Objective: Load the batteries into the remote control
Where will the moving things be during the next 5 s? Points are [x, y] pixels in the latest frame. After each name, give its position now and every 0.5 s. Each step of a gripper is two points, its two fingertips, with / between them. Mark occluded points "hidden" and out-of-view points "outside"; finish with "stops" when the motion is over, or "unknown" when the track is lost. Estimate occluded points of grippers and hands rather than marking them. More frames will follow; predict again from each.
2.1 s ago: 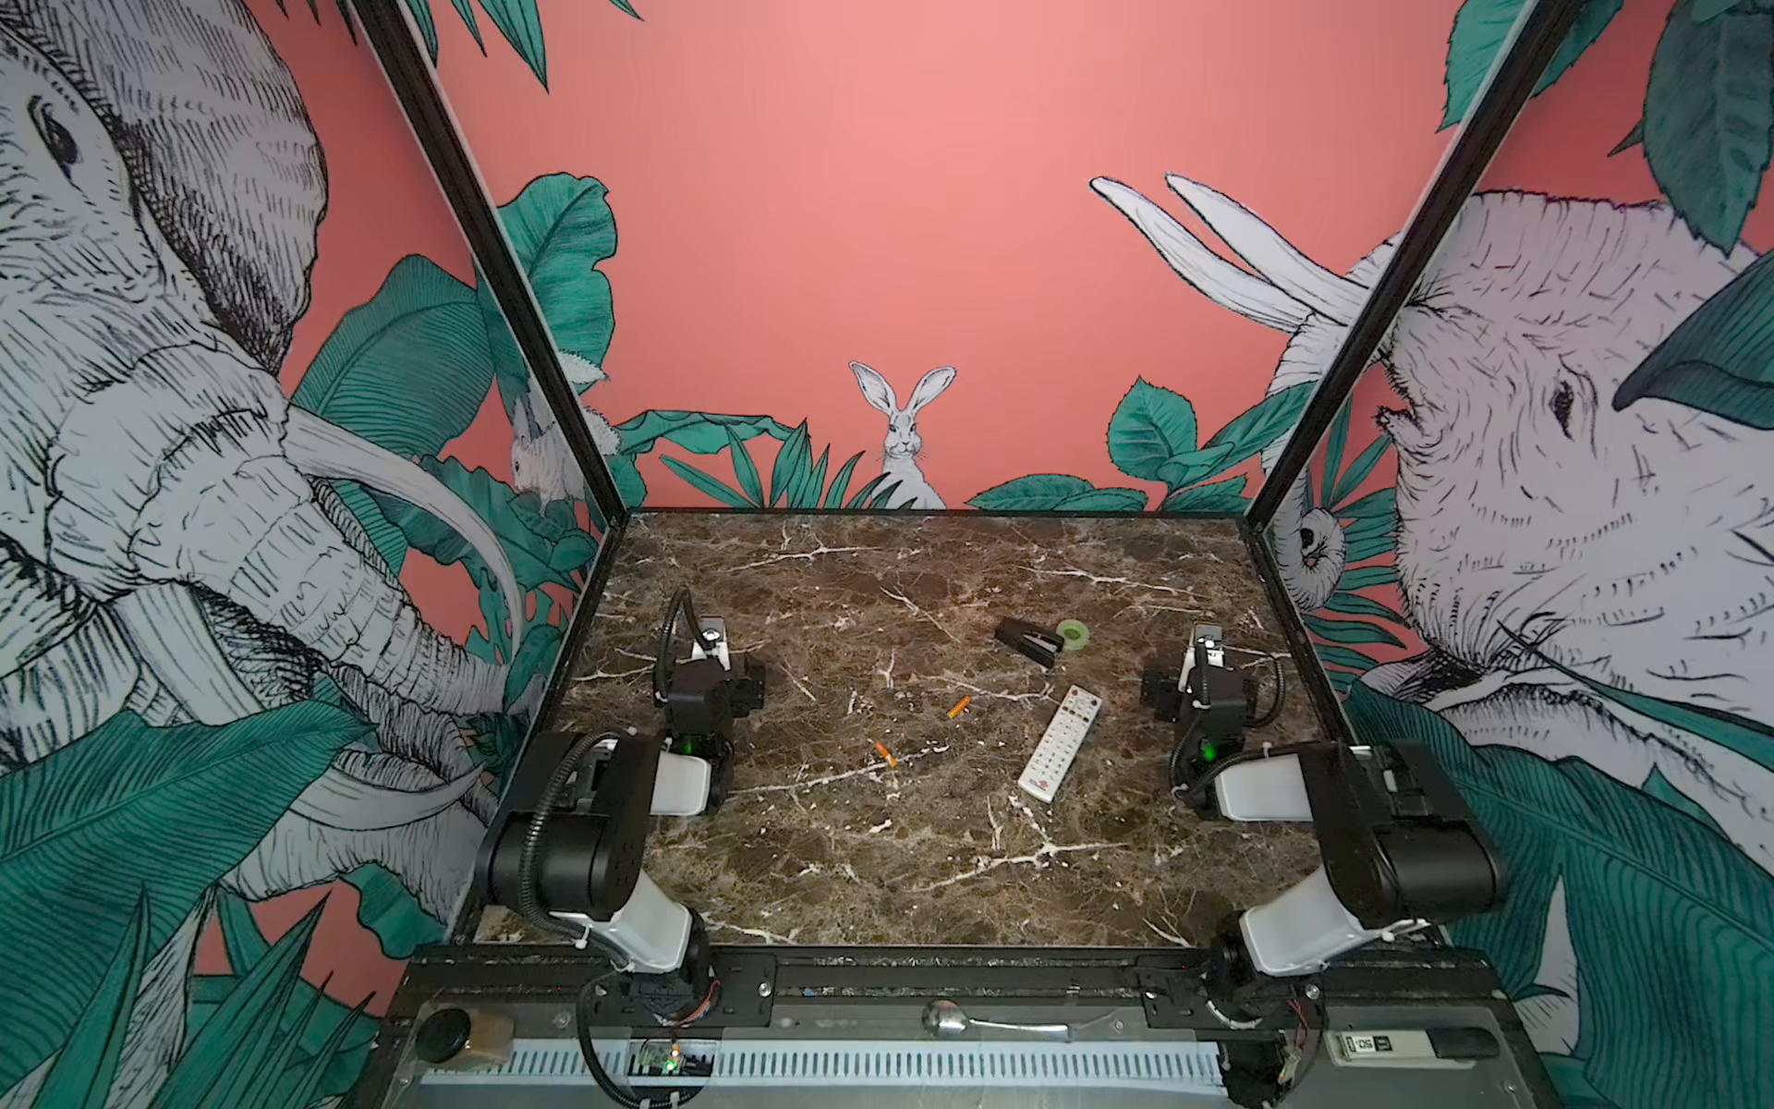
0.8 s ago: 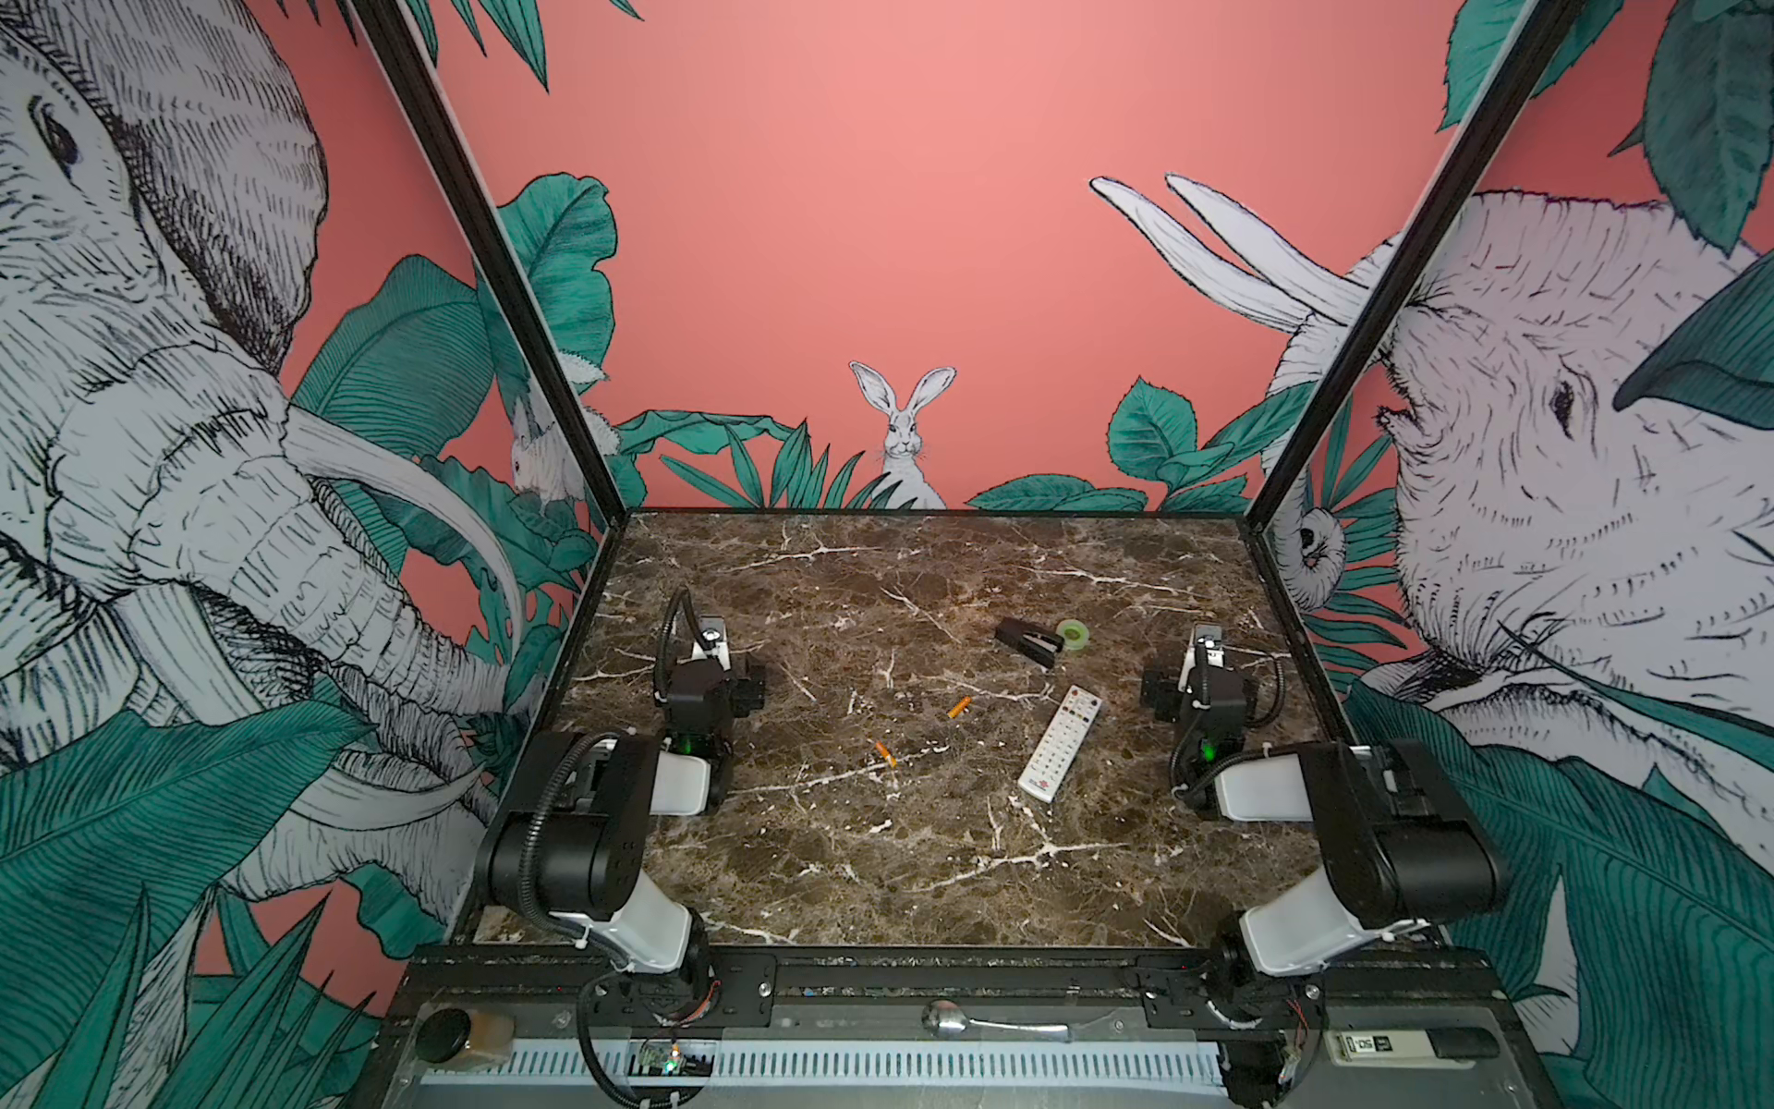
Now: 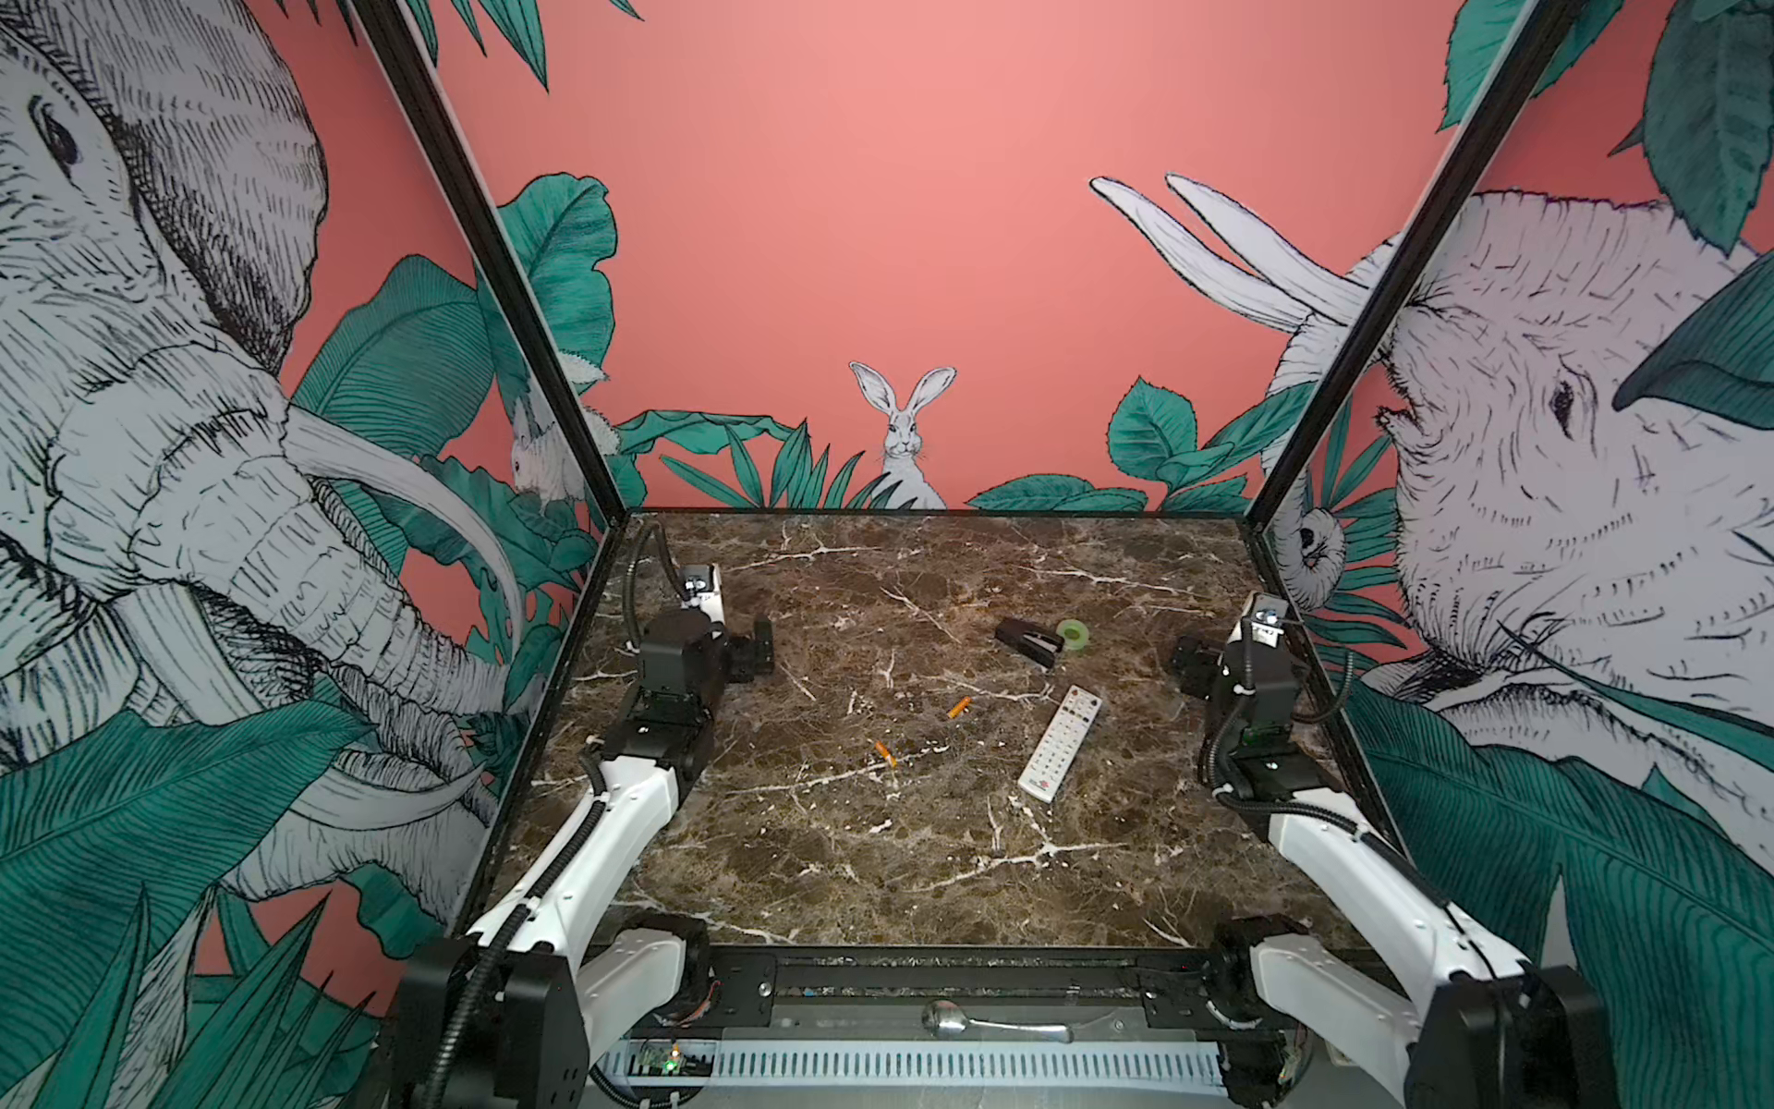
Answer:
white remote control: [1059, 743] [1059, 743] [1059, 743] [1059, 743] [1059, 743] [1059, 743] [1059, 743] [1053, 743] [1011, 745] [923, 685] [885, 662]
robot's left gripper: [693, 617]/[765, 614] [832, 672]/[898, 692] [955, 724]/[1016, 754] [989, 711]/[1048, 744] [1028, 713]/[1084, 750] [1037, 718]/[1091, 759] [1052, 703]/[1104, 740] [1054, 705]/[1085, 724] [1010, 706]/[1039, 720] [924, 642]/[955, 649] [888, 615]/[913, 623]
robot's right gripper: [1196, 624]/[1270, 649] [1156, 694]/[1226, 717] [1148, 715]/[1216, 738] [1154, 725]/[1222, 751] [1166, 726]/[1235, 754] [1184, 734]/[1257, 763] [1183, 732]/[1254, 761] [1177, 731]/[1247, 759] [1161, 725]/[1224, 752] [1084, 677]/[1126, 687] [968, 678]/[996, 657]

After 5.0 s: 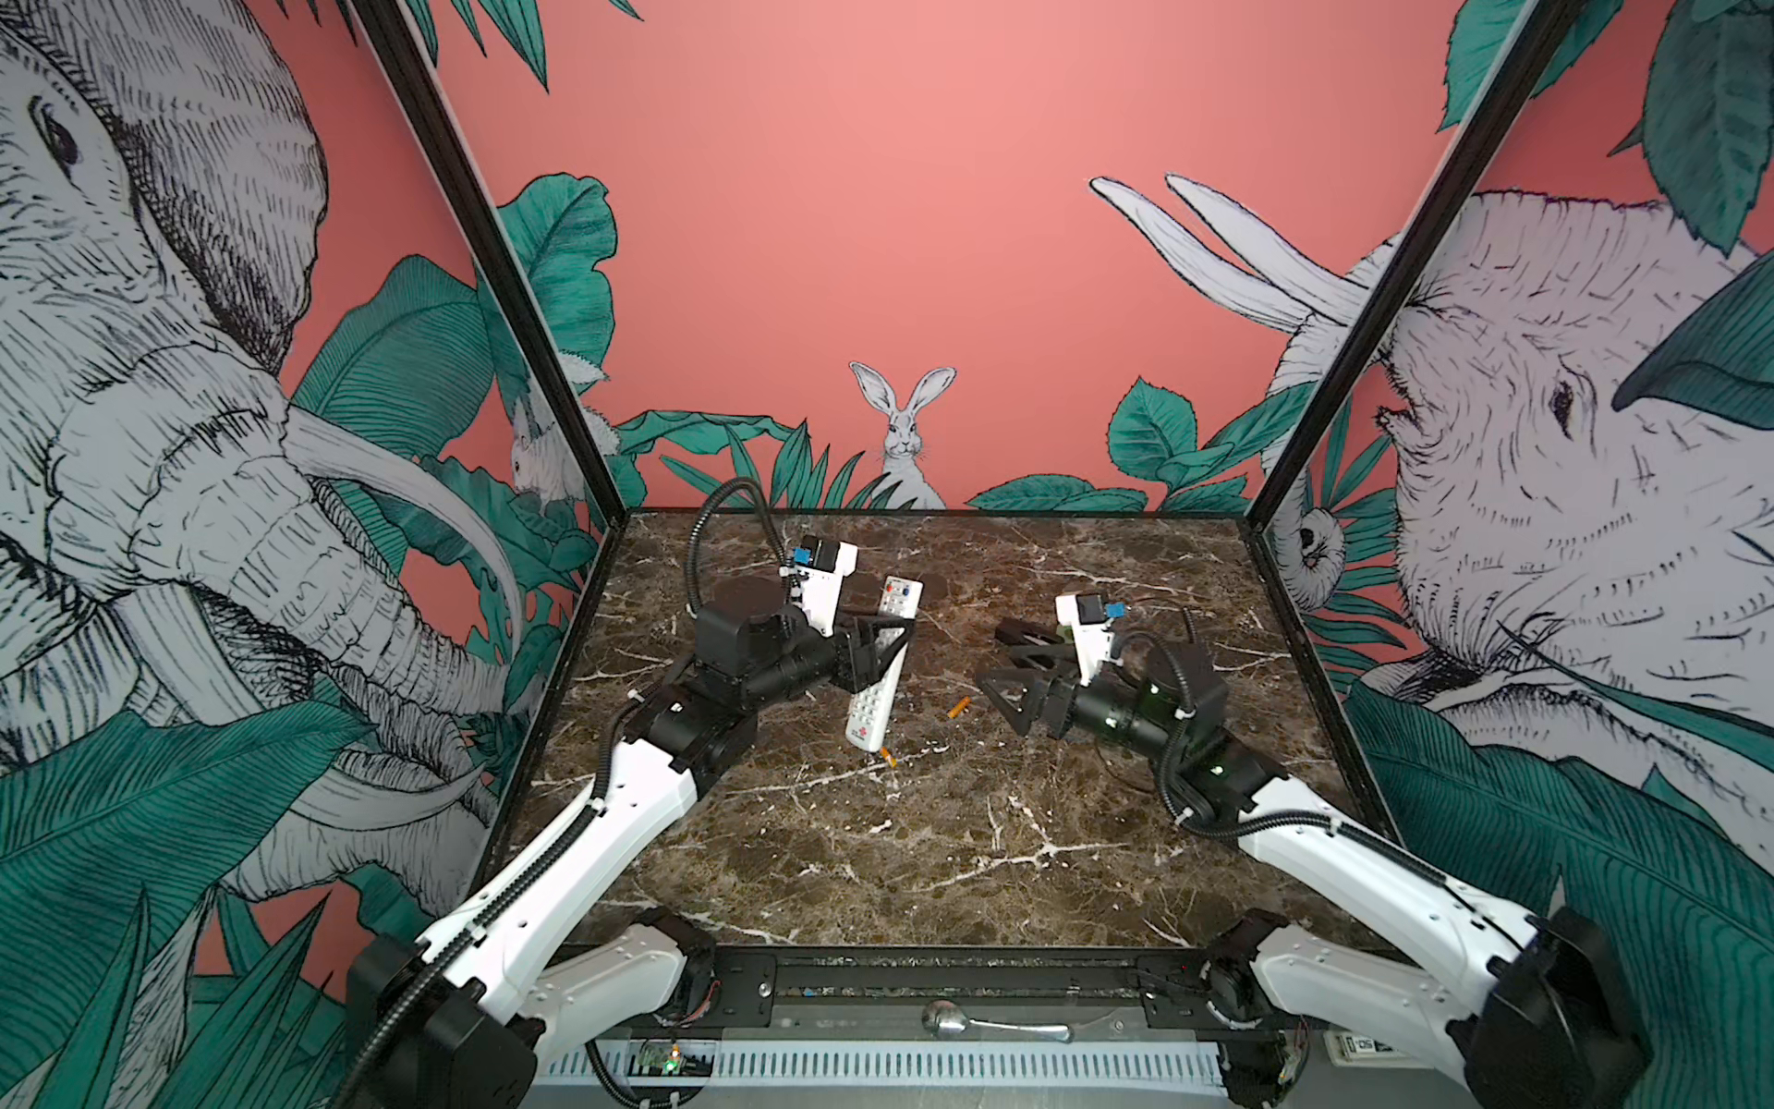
white remote control: [884, 663] [895, 659] [907, 657] [909, 657] [909, 654] [910, 651] [928, 649] [945, 660] stops
robot's left gripper: [887, 616]/[913, 624] [905, 607]/[924, 621] [916, 601]/[929, 620] [918, 602]/[927, 622] [918, 598]/[926, 619] [918, 600]/[926, 621] [883, 588]/[920, 623] [841, 601]/[895, 631] [843, 610]/[896, 636] [884, 622]/[925, 641] [894, 617]/[932, 632]
robot's right gripper: [973, 677]/[1003, 658] [938, 697]/[954, 657] [914, 731]/[918, 674] [891, 729]/[891, 677] [888, 724]/[883, 678] [886, 720]/[882, 691] [899, 717]/[903, 689] [924, 718]/[941, 692] [936, 714]/[961, 690] [933, 706]/[961, 686] [926, 704]/[954, 684]

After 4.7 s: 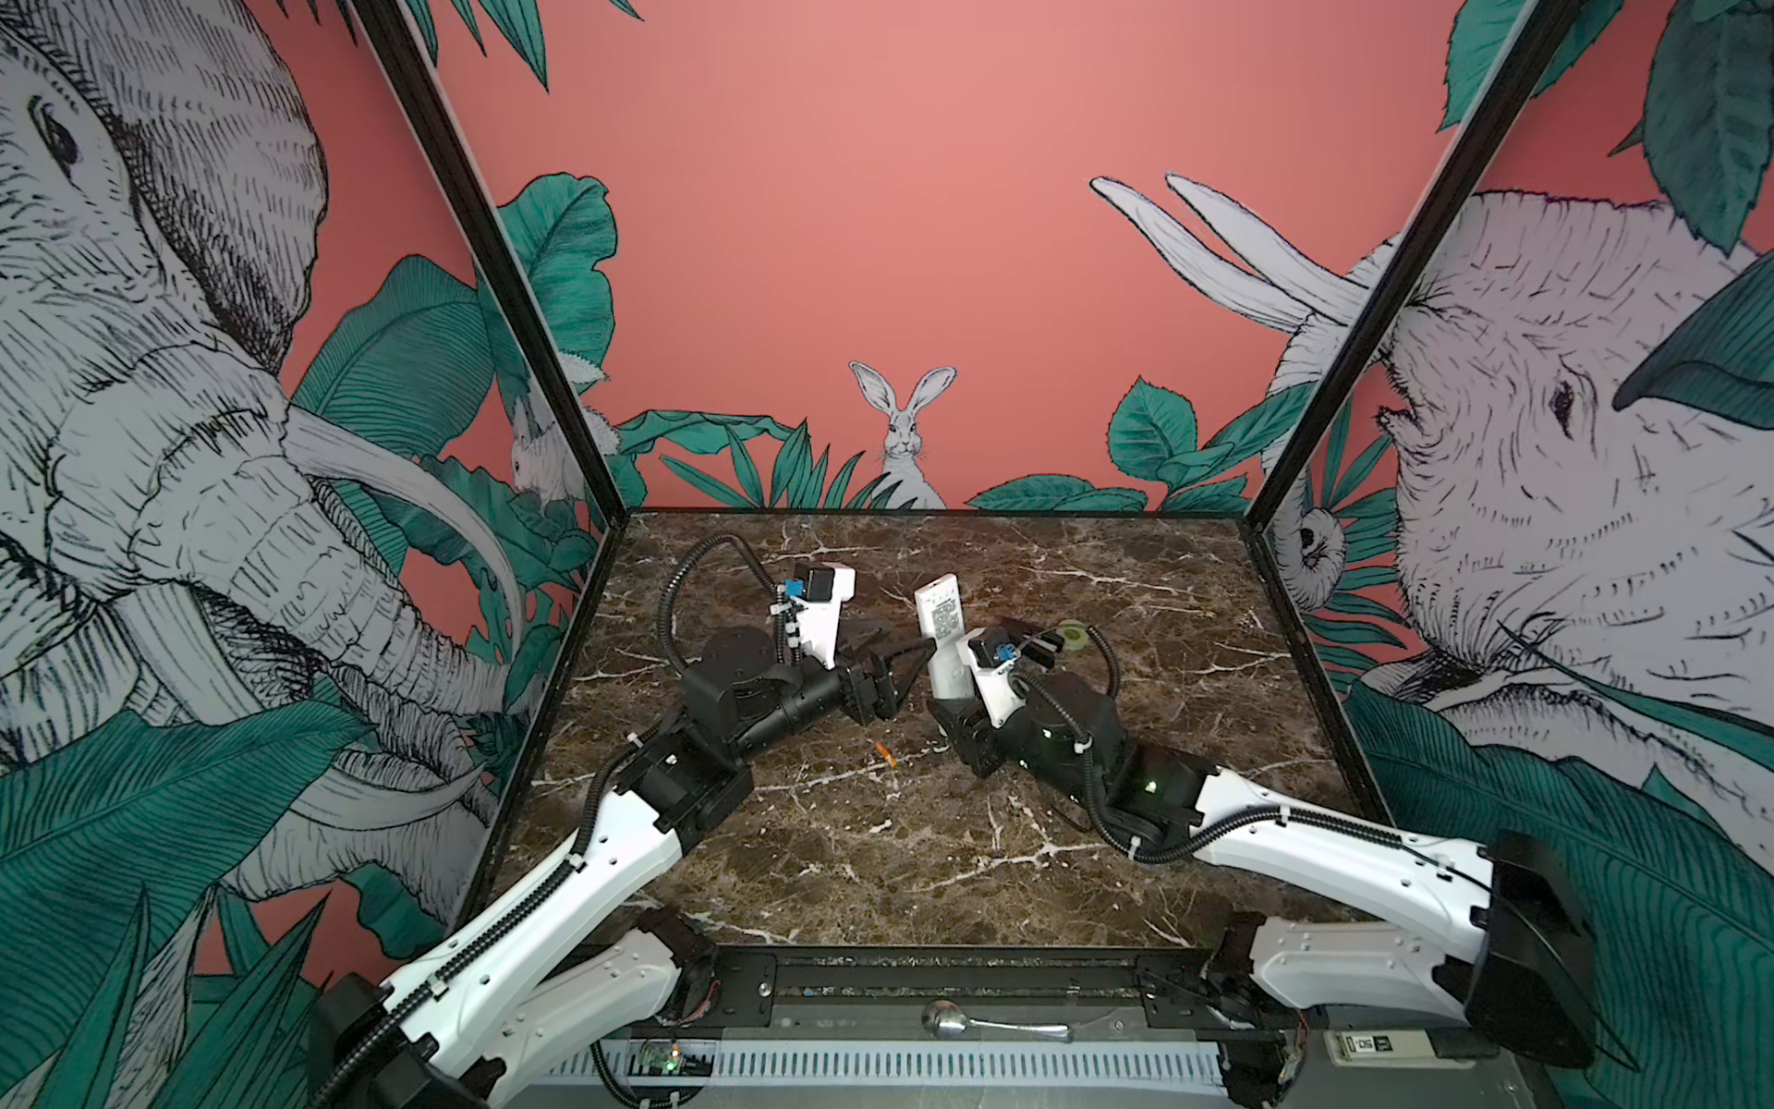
white remote control: [951, 660] [949, 658] [947, 657] [945, 657] [942, 657] [939, 657] [935, 657] [924, 667] [885, 678] [885, 708] [892, 724]
white battery cover: [959, 710] [957, 708] [955, 707] [954, 707] [951, 707] [947, 707] [944, 707] [931, 719] [893, 731] [887, 760] [892, 777]
robot's left gripper: [892, 623]/[931, 641] [895, 617]/[932, 630] [903, 618]/[939, 630] [911, 615]/[944, 625] [926, 615]/[946, 620] [931, 621]/[945, 625] [935, 625]/[944, 627] [928, 630]/[937, 633] [881, 642]/[890, 644] [894, 676]/[901, 679] [901, 691]/[908, 694]
robot's right gripper: [930, 703]/[958, 683] [925, 702]/[953, 682] [922, 699]/[951, 680] [923, 699]/[952, 681] [922, 699]/[952, 681] [920, 702]/[950, 684] [918, 702]/[946, 684] [899, 710]/[950, 673] [911, 773]/[953, 707] [903, 791]/[927, 715] [898, 796]/[910, 737]

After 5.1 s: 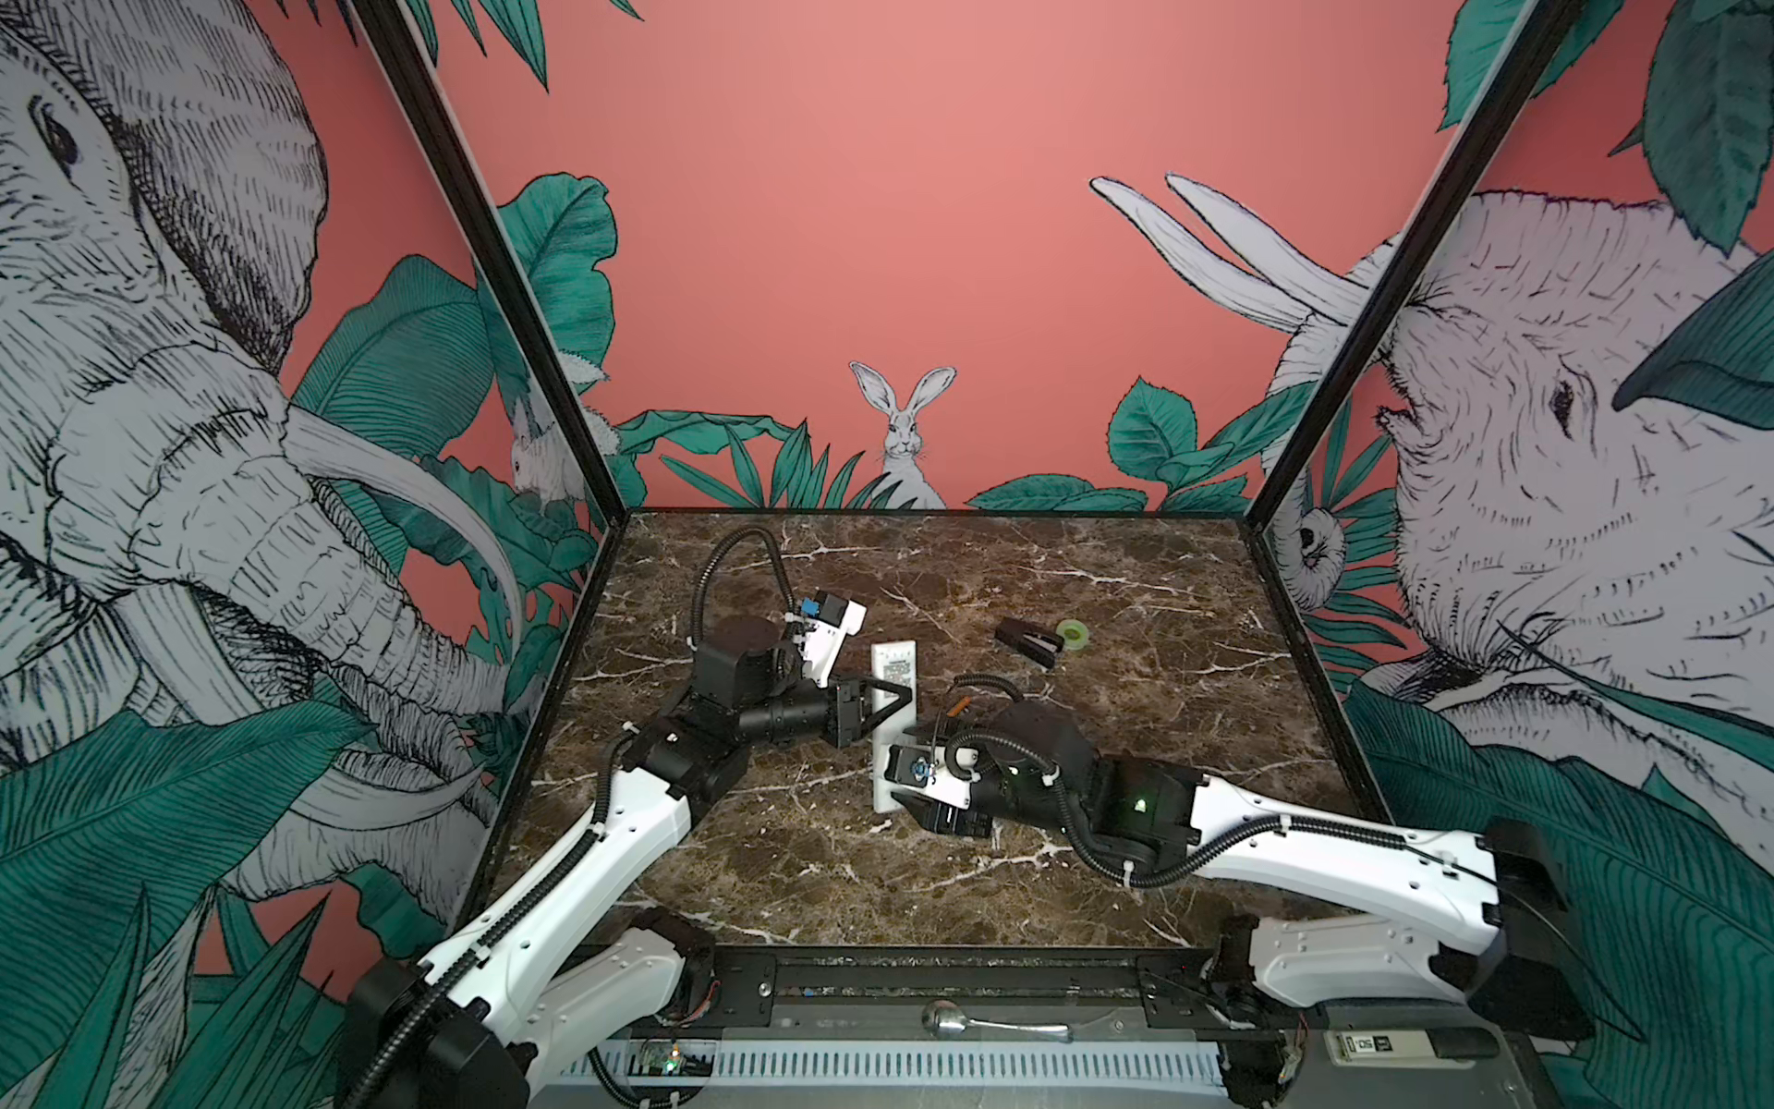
robot's right gripper: [893, 797]/[905, 741] [888, 796]/[897, 744] [886, 797]/[893, 748] [887, 801]/[893, 757] stops

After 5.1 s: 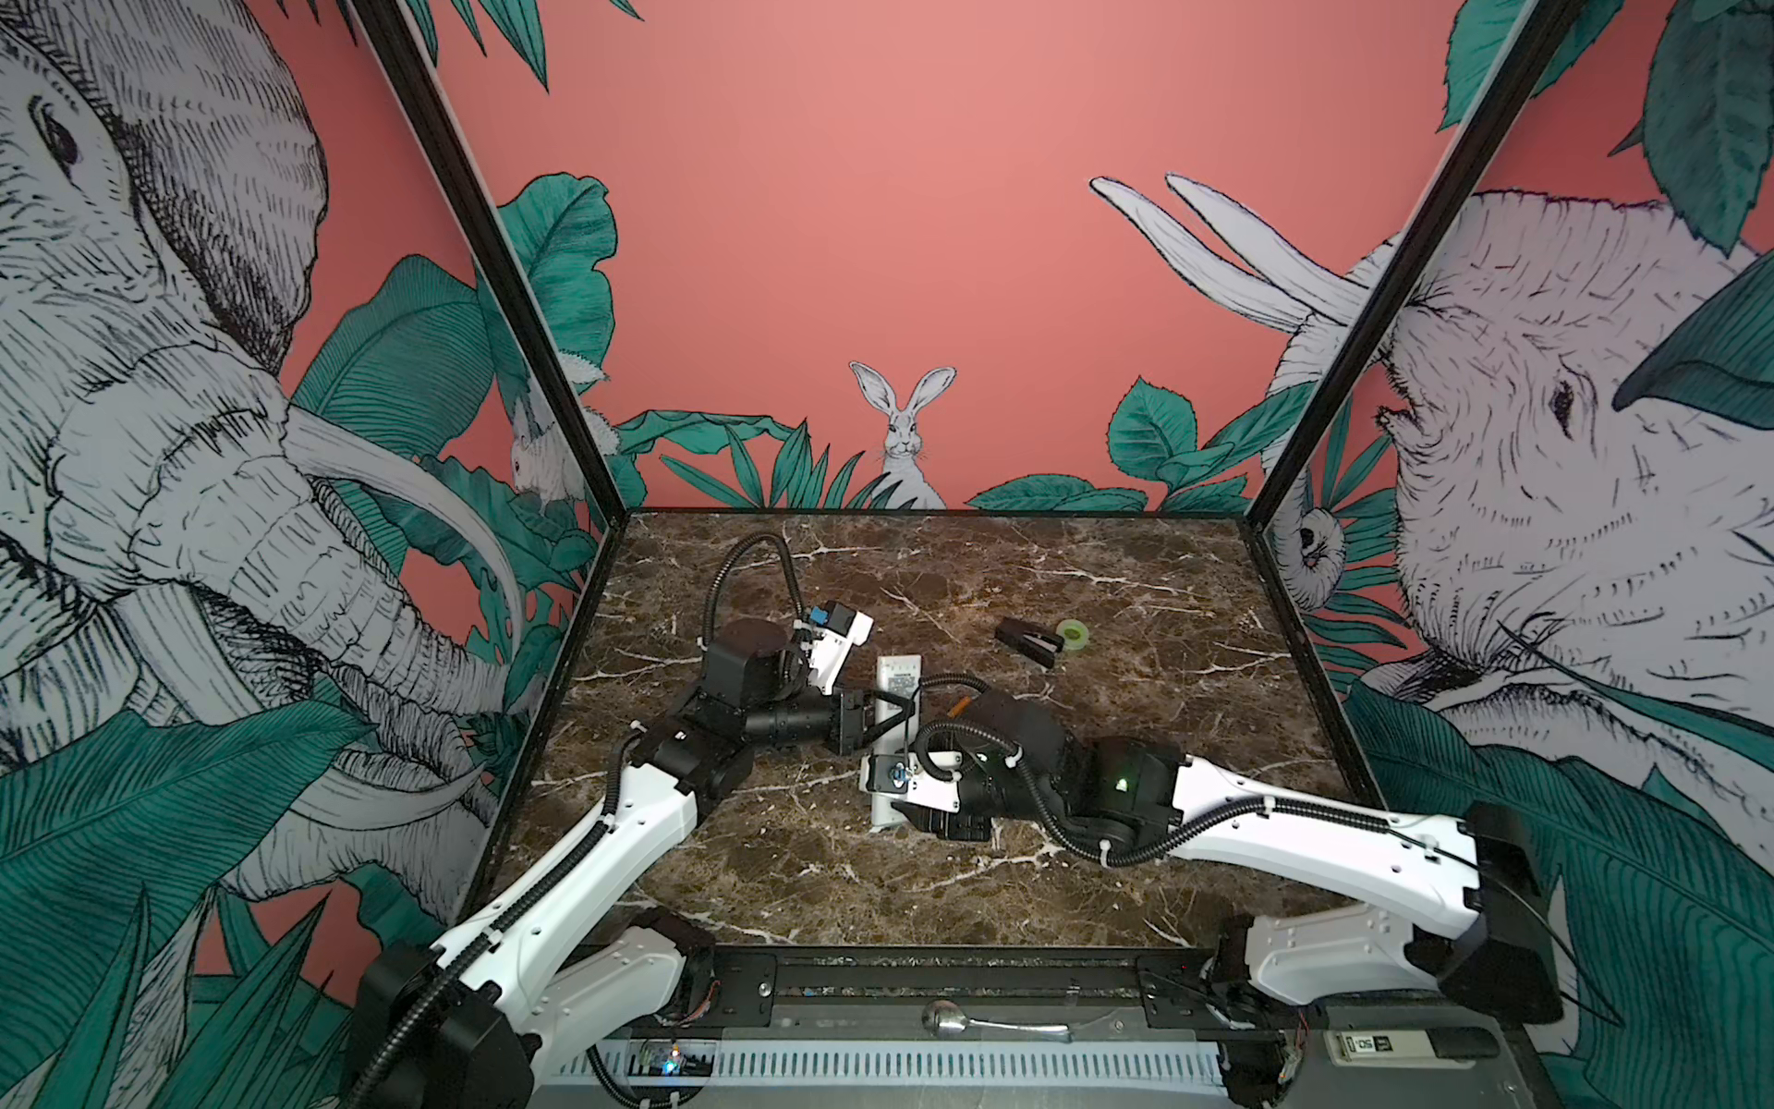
white battery cover: [892, 796] [895, 784] [895, 771] stops
robot's left gripper: [906, 706]/[912, 707] [906, 695]/[912, 697] [891, 684]/[898, 684] stops
robot's right gripper: [894, 808]/[898, 764] [891, 819]/[898, 754] [911, 766]/[943, 710] [893, 743]/[935, 714] [887, 738]/[926, 717] [888, 739]/[918, 723] [887, 737]/[912, 724] stops

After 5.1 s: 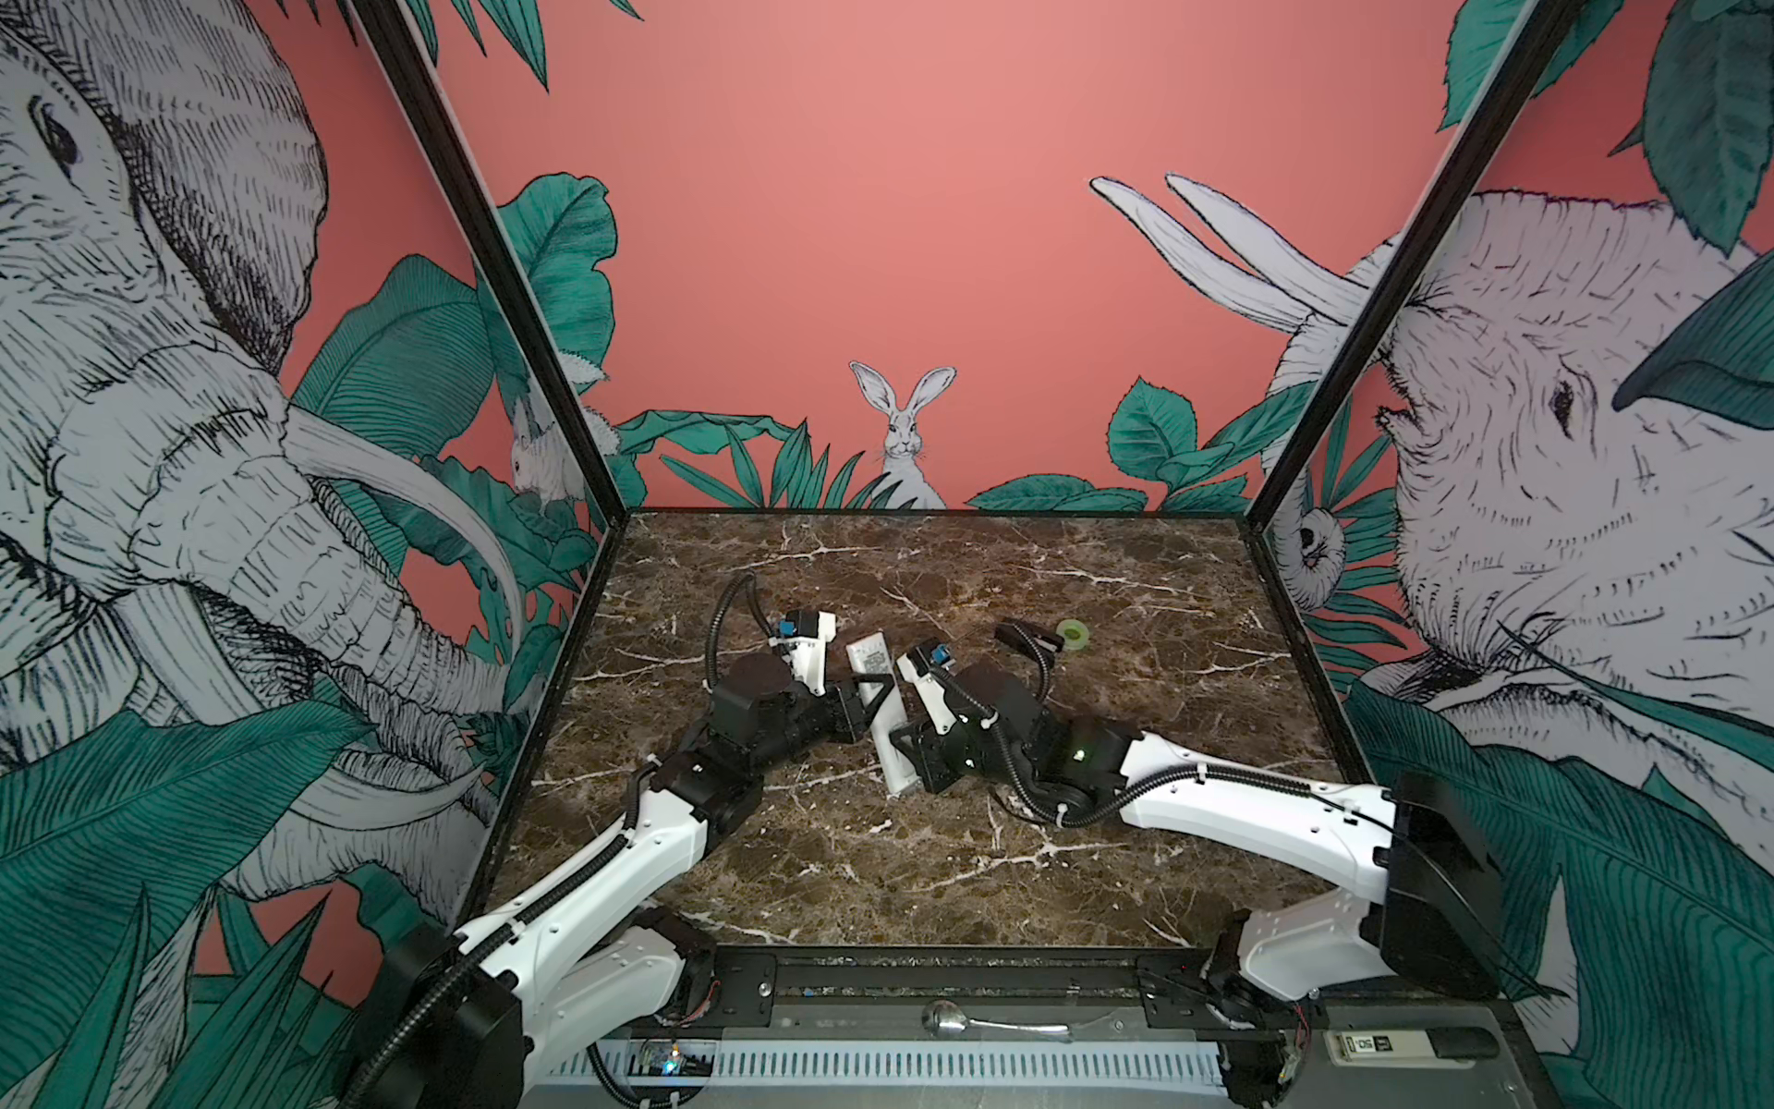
white remote control: [887, 713] [886, 715] [876, 718] [858, 722] [840, 726] [840, 729] [840, 731] [840, 732] [839, 734] [834, 740] [819, 750]
white battery cover: [898, 762] [914, 762] [965, 760] [1016, 768] [1028, 776] stops
robot's left gripper: [885, 683]/[893, 682] [884, 685]/[892, 685] [878, 687]/[885, 687] [847, 689]/[854, 688] [838, 697]/[844, 696] [838, 695]/[844, 695] [838, 699]/[844, 699] [838, 701]/[844, 701] [838, 701]/[844, 701] [835, 712]/[841, 712] [825, 724]/[832, 724]
robot's right gripper: [892, 738]/[904, 731] [893, 726]/[904, 720] [948, 732]/[961, 726] [1013, 741]/[1026, 737] [1017, 754]/[1030, 751] [1016, 763]/[1028, 760] [1017, 764]/[1029, 761] [1017, 770]/[1030, 767] [1013, 771]/[1042, 767] [999, 740]/[1034, 732] [924, 720]/[956, 706]

